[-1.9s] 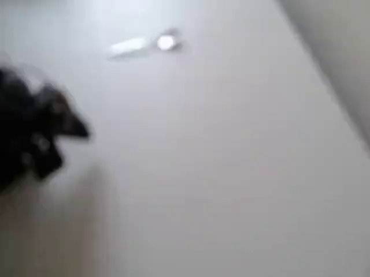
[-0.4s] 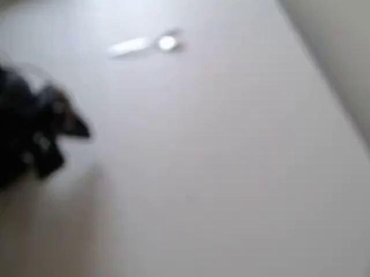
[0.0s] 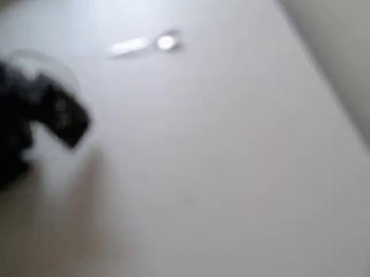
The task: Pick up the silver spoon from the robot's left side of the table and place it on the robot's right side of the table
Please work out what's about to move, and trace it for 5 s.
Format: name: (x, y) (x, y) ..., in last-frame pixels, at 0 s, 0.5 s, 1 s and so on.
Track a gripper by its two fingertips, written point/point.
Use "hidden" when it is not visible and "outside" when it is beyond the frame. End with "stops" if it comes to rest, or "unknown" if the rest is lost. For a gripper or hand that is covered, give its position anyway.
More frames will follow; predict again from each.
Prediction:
silver spoon: (147, 45) (147, 45) (147, 45) (149, 51) (150, 76) (151, 106) (149, 113) (150, 113) (148, 125) hidden hidden
black robot gripper: (87, 129)/(88, 125) (92, 68)/(90, 65) (123, 52)/(120, 44) (140, 59)/(138, 52) (137, 84)/(137, 77) (131, 112)/(132, 106) (143, 99)/(149, 95) (144, 112)/(150, 108) (144, 125)/(150, 123) (142, 132)/(148, 132) (145, 158)/(151, 158)

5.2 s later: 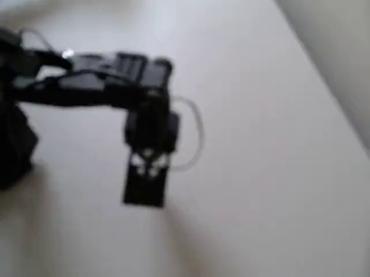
silver spoon: hidden (155, 131) (154, 136) (161, 166) (169, 196) (173, 210) stops
black robot gripper: (147, 174)/(154, 174) (150, 134)/(165, 131) (156, 128)/(169, 126) (169, 159)/(180, 157) (180, 193)/(189, 189) (181, 199)/(192, 194) (149, 155)/(160, 150) (75, 83)/(77, 79) (84, 124)/(84, 120) (89, 139)/(89, 135) (89, 140)/(88, 136)

